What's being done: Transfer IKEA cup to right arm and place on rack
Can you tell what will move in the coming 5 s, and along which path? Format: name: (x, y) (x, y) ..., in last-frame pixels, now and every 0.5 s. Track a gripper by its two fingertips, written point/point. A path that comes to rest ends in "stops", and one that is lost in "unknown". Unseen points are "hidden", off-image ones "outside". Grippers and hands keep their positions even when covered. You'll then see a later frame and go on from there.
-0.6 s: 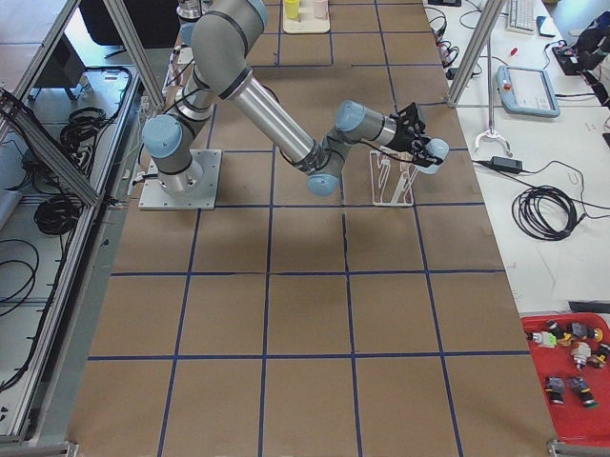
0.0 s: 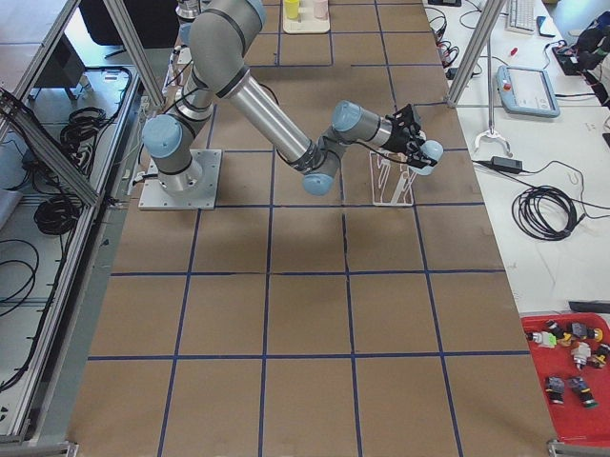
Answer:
light blue cup: (426, 157) (424, 162) (421, 167) (419, 172) stops
robot's right gripper: (433, 148)/(437, 163) (429, 146)/(434, 168) (431, 144)/(436, 166) (435, 120)/(441, 142) (423, 100)/(430, 122) (390, 76)/(395, 97) (342, 58)/(342, 76) (315, 50)/(313, 69) (316, 55)/(314, 73) stops

